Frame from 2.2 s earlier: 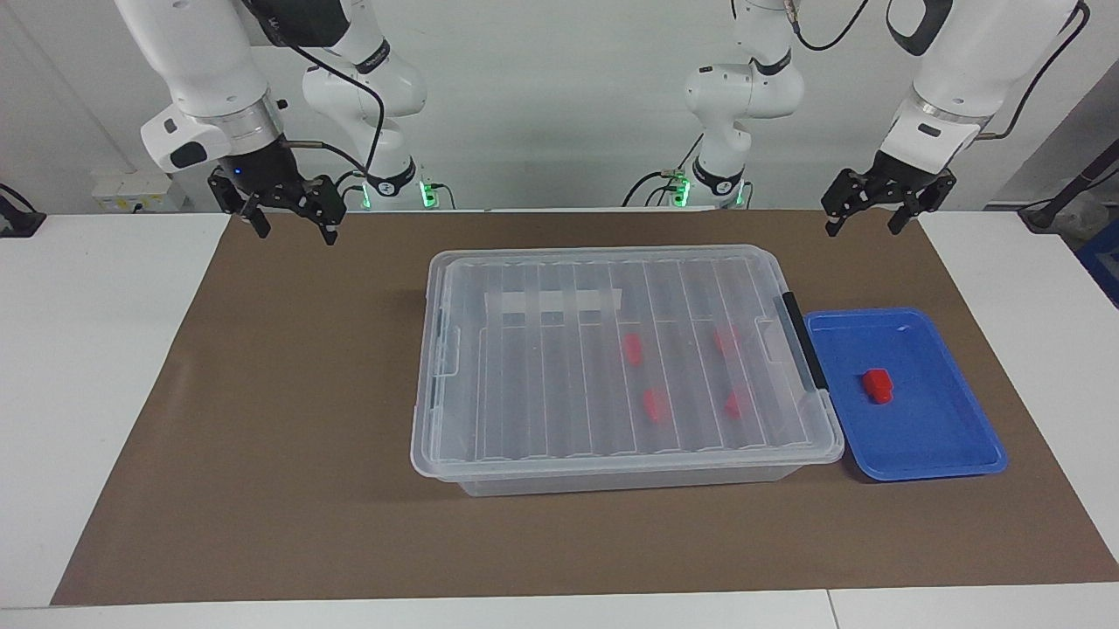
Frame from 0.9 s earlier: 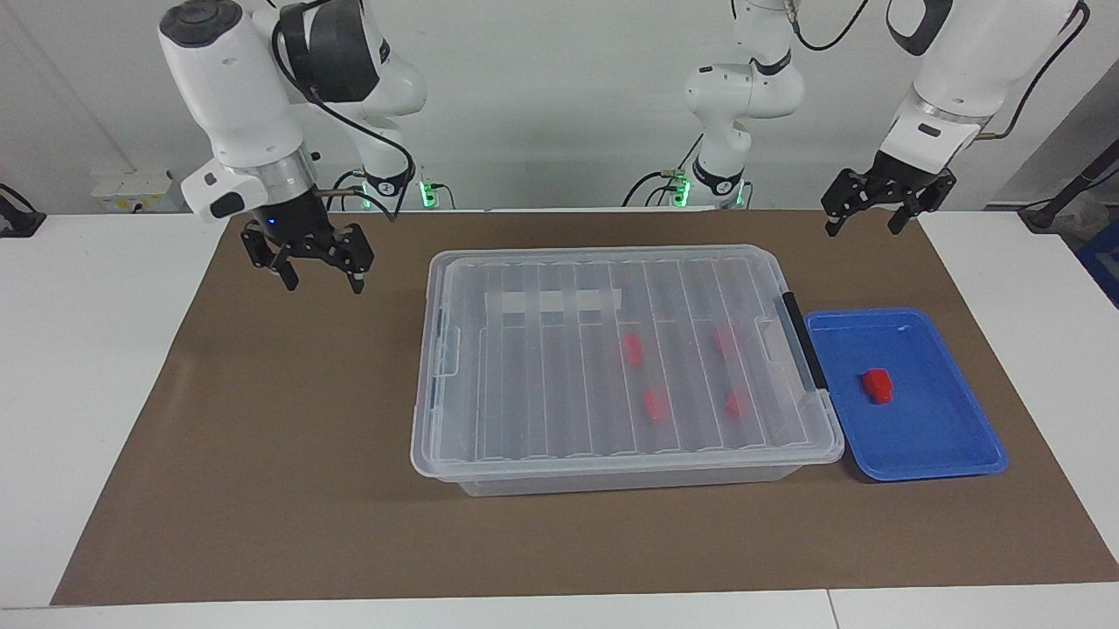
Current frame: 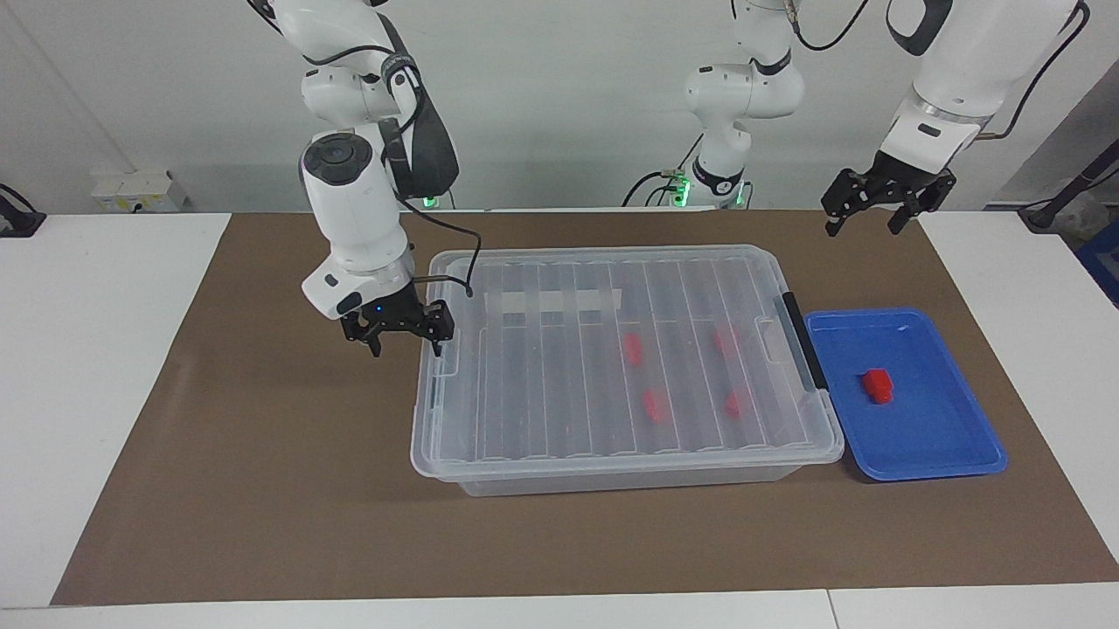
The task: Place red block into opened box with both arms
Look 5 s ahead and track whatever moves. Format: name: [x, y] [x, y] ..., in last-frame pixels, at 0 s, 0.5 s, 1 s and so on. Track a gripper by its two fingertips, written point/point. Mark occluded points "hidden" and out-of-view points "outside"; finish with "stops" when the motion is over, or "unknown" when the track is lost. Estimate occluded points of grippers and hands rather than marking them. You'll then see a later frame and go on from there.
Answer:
clear plastic box lid: [615, 351] [612, 351] [574, 352] [538, 353] [511, 353] [488, 353] stops
robot's left gripper: [835, 231]/[893, 229] [835, 231]/[893, 229] [835, 231]/[893, 229] [835, 231]/[893, 229] [835, 231]/[893, 229] [835, 231]/[893, 228] [841, 226]/[899, 224] [899, 273]/[958, 272] [885, 345]/[936, 343] [869, 365]/[917, 362] [865, 376]/[909, 369]
robot's right gripper: [380, 352]/[436, 352] [371, 349]/[428, 350] [338, 350]/[397, 344] [300, 355]/[359, 342] [269, 355]/[329, 339] [251, 356]/[312, 339] [248, 355]/[309, 339] [255, 328]/[319, 320] [288, 278]/[352, 278] [276, 260]/[342, 261] [271, 255]/[336, 257]

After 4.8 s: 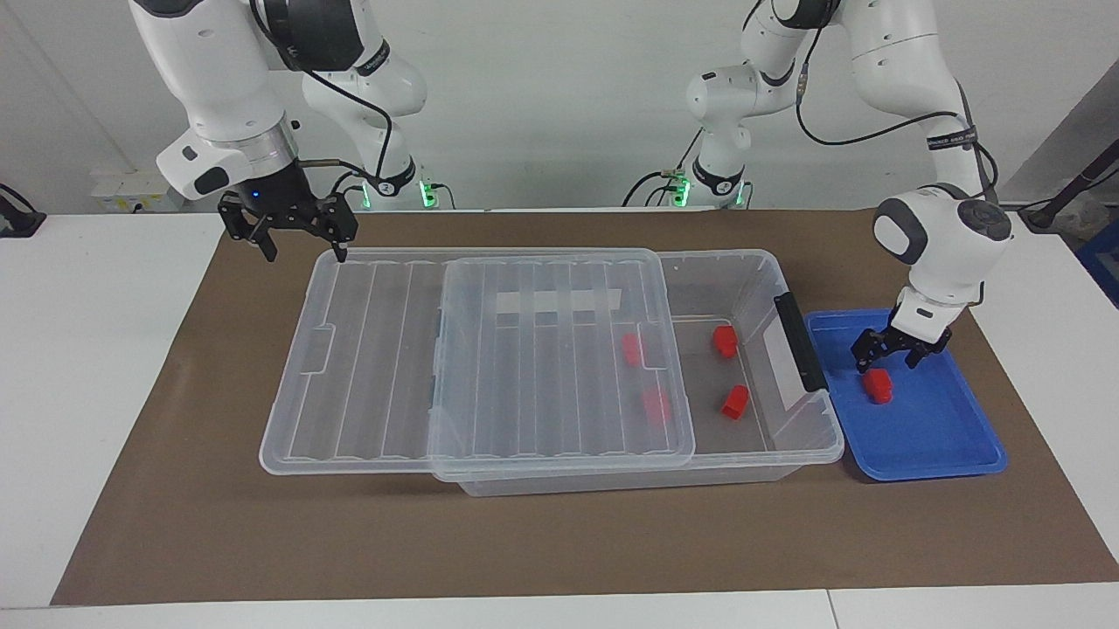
red block: [878, 384] [878, 384] [881, 384] [885, 362] [891, 314] [796, 314] [720, 330] [698, 349] [695, 370] stops
robot's left gripper: [865, 371]/[911, 365] [863, 379]/[907, 372] [873, 382]/[889, 379] [879, 369]/[895, 366] [903, 299]/[921, 295] [762, 303]/[779, 296] [693, 331]/[709, 327] [689, 344]/[704, 340] [684, 367]/[699, 363] [684, 371]/[702, 366] [680, 368]/[718, 358]

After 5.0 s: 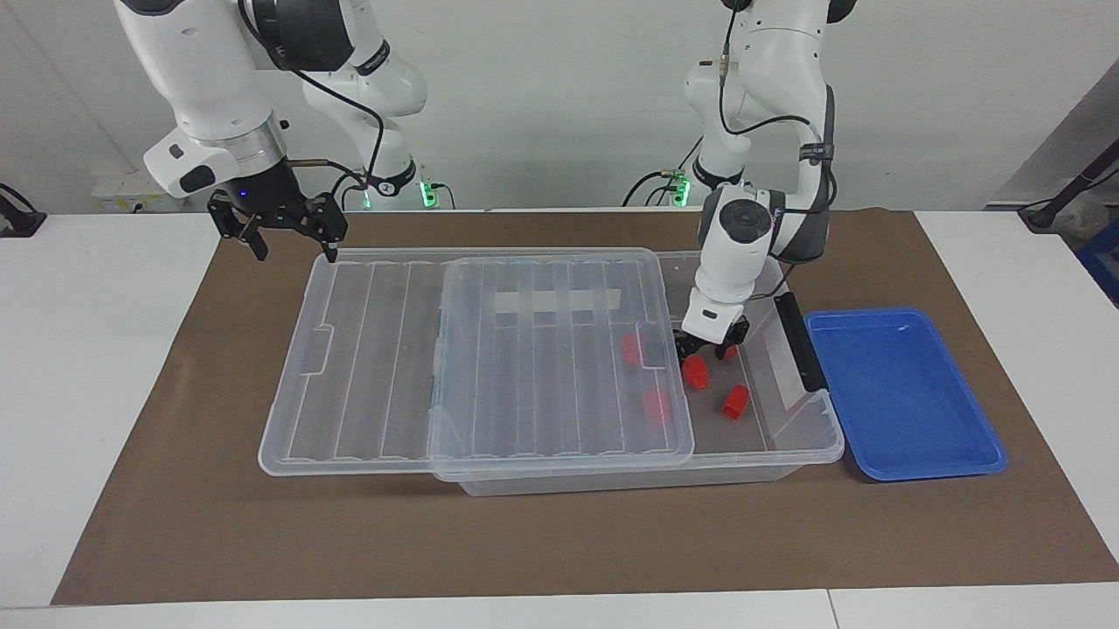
clear plastic box lid: [483, 353] [483, 353] [483, 353] [483, 353] [483, 353] [483, 353] [483, 353] [483, 353] [483, 353] [496, 353] [526, 353]
robot's left gripper: [681, 367]/[719, 356] [713, 324]/[755, 310] [828, 258]/[879, 248] [866, 241]/[925, 235] [917, 230]/[978, 229] [889, 235]/[952, 239] [881, 263]/[944, 266] [873, 272]/[935, 276] [871, 274]/[934, 278] [850, 275]/[913, 282] [842, 269]/[904, 277]
robot's right gripper: [265, 255]/[330, 258] [265, 255]/[330, 258] [265, 255]/[330, 258] [266, 255]/[331, 257] [246, 255]/[310, 259] [240, 255]/[302, 261] [260, 296]/[280, 298] [263, 334]/[264, 334] [273, 353]/[273, 353] [287, 355]/[287, 355] [329, 354]/[330, 354]

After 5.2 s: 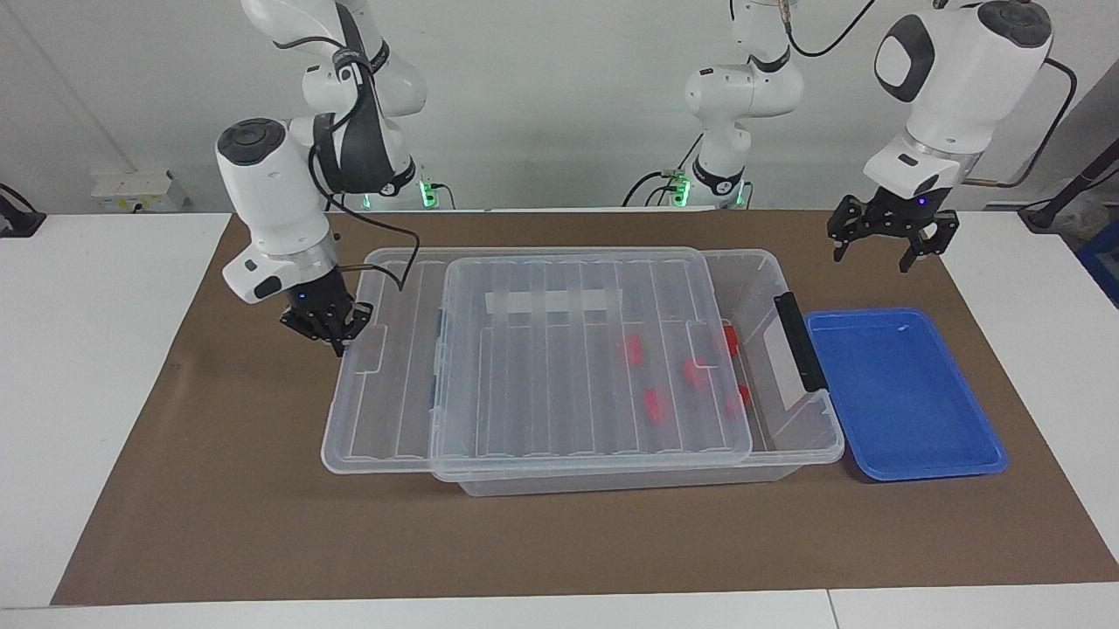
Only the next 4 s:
clear plastic box lid: [537, 353] [581, 352] [617, 351] stops
robot's left gripper: [843, 252]/[904, 262] [864, 203]/[929, 212] [861, 212]/[924, 221] stops
robot's right gripper: [348, 352]/[349, 352] [404, 343]/[404, 343] [422, 339]/[423, 339] [426, 340]/[426, 340] [410, 325]/[411, 325] [331, 279]/[376, 281] [270, 251]/[331, 258] stops

